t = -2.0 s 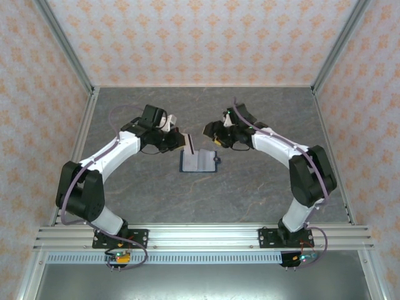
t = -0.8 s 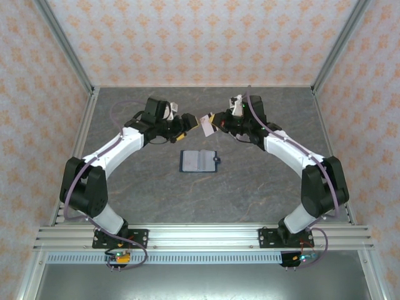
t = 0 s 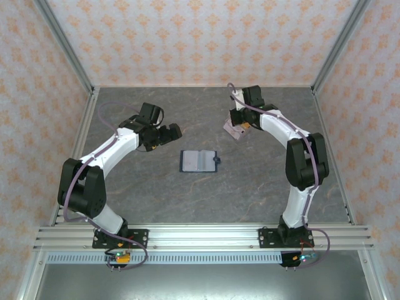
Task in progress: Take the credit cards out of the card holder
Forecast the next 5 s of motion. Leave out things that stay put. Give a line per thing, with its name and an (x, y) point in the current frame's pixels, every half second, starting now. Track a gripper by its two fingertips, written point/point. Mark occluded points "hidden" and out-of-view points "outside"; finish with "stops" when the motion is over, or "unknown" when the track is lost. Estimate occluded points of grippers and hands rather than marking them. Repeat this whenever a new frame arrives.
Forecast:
robot's left gripper: (158, 144)/(178, 136) (159, 145)/(178, 137) (159, 146)/(179, 137) (160, 146)/(179, 138) (174, 152)/(188, 147) (182, 157)/(190, 154) (183, 159)/(189, 157) (183, 159)/(188, 158) (183, 159)/(188, 158) (166, 150)/(171, 148) (175, 149)/(180, 146)
robot's right gripper: (233, 116)/(233, 115) (235, 118)/(235, 118) (234, 123)/(236, 123) (234, 113)/(243, 110) (219, 134)/(231, 138) (203, 158)/(212, 163) (205, 162)/(215, 167) (201, 159)/(211, 165) (193, 153)/(202, 159) (186, 151)/(195, 156) (189, 153)/(197, 157)

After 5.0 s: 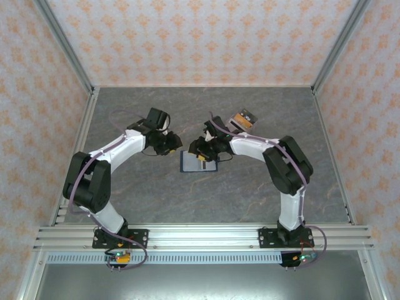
white card with black stripe: (208, 161) (208, 161) (208, 161) (207, 160) (206, 160) (204, 159) (204, 159) (203, 159) (199, 159) (193, 154) (192, 137)
robot's left gripper: (176, 149)/(180, 146) (198, 156)/(200, 155) (202, 159)/(204, 158) (198, 160)/(201, 158) (196, 161)/(200, 159) (198, 159)/(200, 157) (199, 158)/(200, 157) (199, 158)/(199, 157) (194, 159)/(195, 159) (187, 158)/(187, 158) (186, 136)/(186, 136)
robot's right gripper: (190, 153)/(197, 157) (209, 160)/(211, 161) (212, 163)/(215, 164) (212, 164)/(215, 165) (208, 163)/(212, 165) (207, 163)/(211, 165) (207, 163)/(211, 165) (208, 163)/(211, 165) (208, 164)/(211, 165) (207, 158)/(213, 160) (205, 133)/(215, 139)

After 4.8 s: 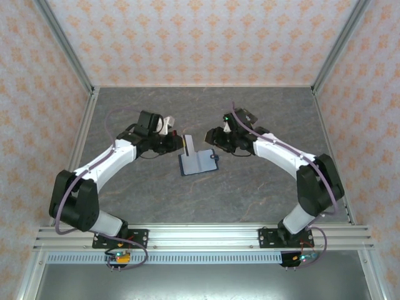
white card with black stripe: (189, 145) (198, 124) (201, 124) (211, 124) (237, 121) (237, 124) (237, 126) (236, 128) (235, 130) (235, 130) hidden
robot's left gripper: (184, 145)/(184, 145) (194, 125)/(194, 125) (198, 121)/(198, 121) (182, 132)/(193, 124) (145, 143)/(166, 136) (142, 143)/(164, 136) (142, 144)/(164, 137) (144, 145)/(166, 139) (144, 145)/(166, 139) (149, 149)/(170, 142) (163, 156)/(179, 148)
robot's right gripper: (207, 140)/(216, 144) (201, 125)/(209, 133) (202, 119)/(205, 123) (212, 122)/(212, 122) (242, 120)/(242, 120) (237, 120)/(237, 120) (236, 120)/(236, 120) (235, 120)/(235, 120) (233, 124)/(239, 121) (223, 134)/(231, 135) (211, 157)/(218, 159)

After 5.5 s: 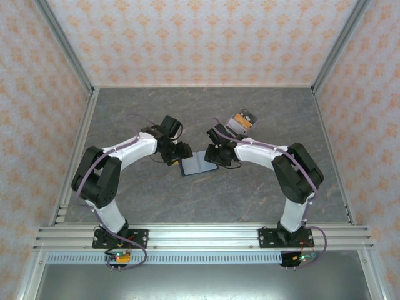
robot's left gripper: (179, 161)/(190, 157) (183, 165)/(189, 162) (184, 164)/(189, 162) (186, 163)/(192, 161) (189, 159)/(194, 157) (195, 155)/(198, 153) (196, 158)/(201, 155) (188, 159)/(192, 157) (185, 161)/(189, 160) stops
robot's right gripper: (209, 158)/(216, 160) (208, 161)/(214, 163) (207, 163)/(210, 164) (208, 163)/(210, 164) (208, 163)/(210, 163) (207, 162)/(211, 163) (211, 154)/(216, 156) (207, 162)/(211, 163) (205, 162)/(209, 163) (204, 162)/(208, 163) (199, 162)/(204, 163)

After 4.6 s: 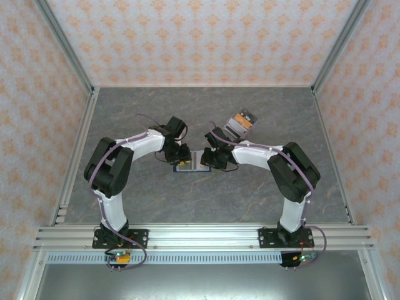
robot's left gripper: (185, 163)/(189, 161) (185, 163)/(188, 162) (169, 150)/(176, 146) (165, 154)/(173, 150) (173, 160)/(180, 157) (175, 161)/(180, 158) (176, 163)/(181, 160) (178, 163)/(184, 160) (180, 162)/(184, 160) (182, 160)/(186, 157) (185, 158)/(189, 156)
robot's right gripper: (204, 162)/(208, 164) (197, 161)/(202, 162) (188, 155)/(192, 157) (186, 155)/(190, 157) (191, 158)/(196, 159) (192, 160)/(196, 160) stops

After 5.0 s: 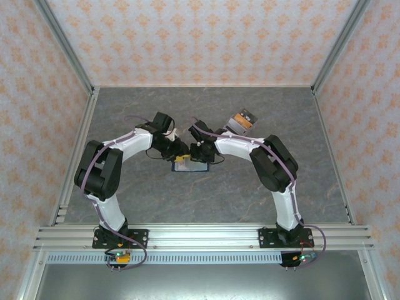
robot's left gripper: (185, 158)/(189, 156) (192, 156)/(196, 153) (196, 159)/(202, 155) (192, 156)/(197, 153) (190, 158)/(199, 151) (186, 159)/(192, 156) (178, 160)/(182, 158) (177, 162)/(179, 161) (177, 162)/(179, 161) (176, 159)/(179, 158) (173, 161)/(176, 159)
robot's right gripper: (194, 159)/(197, 160) (203, 155)/(207, 157) (209, 149)/(214, 151) (202, 153)/(206, 155) (206, 151)/(211, 152) (199, 156)/(203, 156) (191, 159)/(194, 160) (188, 160)/(191, 161) (186, 161)/(188, 161) (187, 160)/(187, 160) (189, 160)/(189, 160)

